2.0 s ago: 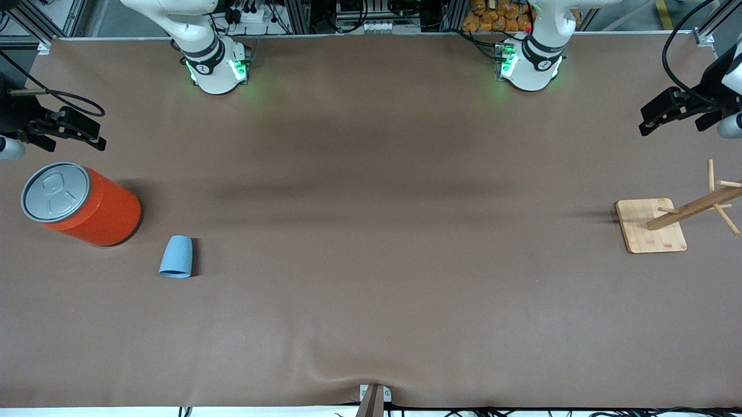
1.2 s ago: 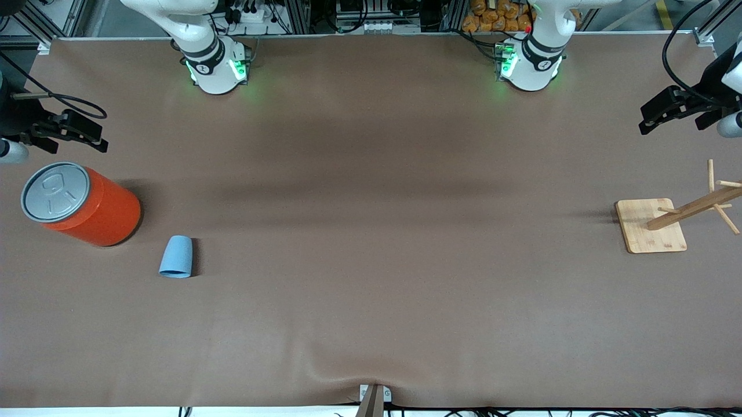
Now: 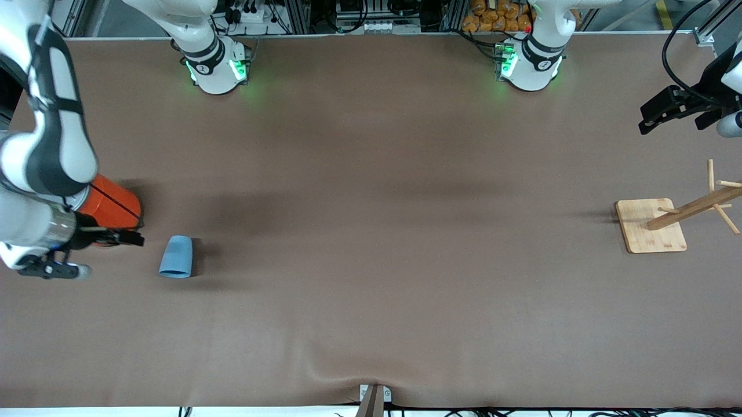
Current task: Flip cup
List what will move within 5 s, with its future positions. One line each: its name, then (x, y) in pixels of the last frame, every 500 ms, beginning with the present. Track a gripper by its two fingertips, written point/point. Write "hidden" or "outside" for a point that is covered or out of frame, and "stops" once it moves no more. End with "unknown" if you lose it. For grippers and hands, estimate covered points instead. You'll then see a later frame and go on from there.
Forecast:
light blue cup: (176, 257) (176, 257) (176, 257) (192, 260) (265, 253) (322, 243) (350, 245) (357, 254) (357, 254) (358, 248) (359, 241)
robot's left gripper: (643, 131)/(695, 126) (643, 130)/(695, 126) (643, 130)/(695, 126) (643, 130)/(695, 126) (642, 130)/(694, 126) (641, 130)/(693, 126) (630, 130)/(682, 127) (590, 140)/(641, 141) (567, 155)/(615, 159) (496, 202)/(533, 208) (422, 227)/(448, 228)
robot's right gripper: (106, 240)/(141, 242) (152, 262)/(184, 259) (157, 266)/(188, 263) (170, 268)/(197, 261) (249, 267)/(271, 247) (336, 254)/(340, 231) (353, 253)/(356, 226) (343, 246)/(354, 217) (230, 259)/(263, 234) (140, 251)/(182, 238) (109, 201)/(154, 199)

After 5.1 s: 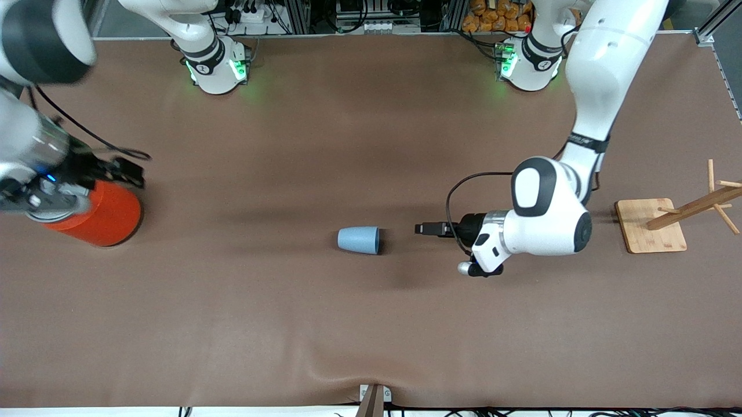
light blue cup: (359, 240) (359, 239) (359, 240) (359, 242) (361, 246) (364, 250) (423, 247) hidden (413, 202) hidden hidden
robot's left gripper: (416, 229)/(441, 230) (394, 234)/(408, 236) (383, 232)/(395, 233) (370, 235)/(381, 236) (358, 232)/(363, 233) (359, 244)/(361, 245) (419, 240)/(421, 240) (407, 210)/(409, 211) (377, 194)/(379, 194) (437, 197)/(439, 197) (515, 209)/(518, 210)
robot's right gripper: (99, 188)/(143, 187) (59, 147)/(106, 145) (61, 149)/(108, 147) (59, 150)/(106, 148) (57, 153)/(104, 150) (51, 154)/(100, 151) (53, 165)/(102, 162) (62, 160)/(108, 160) (58, 156)/(104, 157) (50, 153)/(97, 154) (46, 155)/(93, 156)

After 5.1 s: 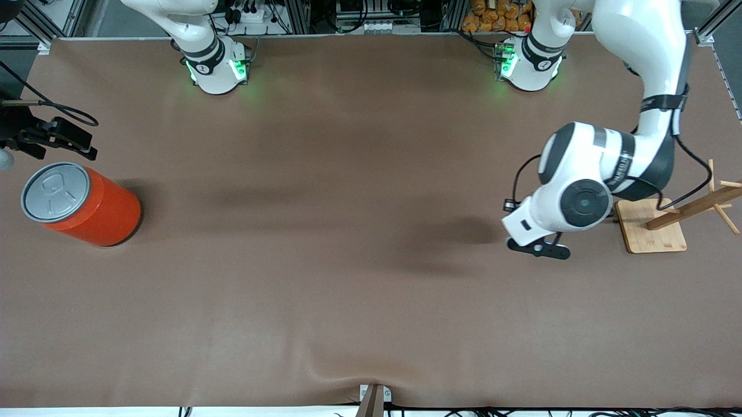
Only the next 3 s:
robot's left gripper: (522, 211)/(525, 212) (539, 222)/(542, 222) (542, 226)/(544, 226) (542, 235)/(568, 240) (611, 209)/(661, 213) (638, 173)/(690, 171) (653, 149)/(705, 144)
robot's right gripper: (46, 155)/(93, 156) (43, 155)/(91, 155) (42, 156)/(89, 156) (42, 159)/(89, 159) (45, 165)/(92, 165) (45, 169)/(91, 169) (44, 172)/(91, 172)

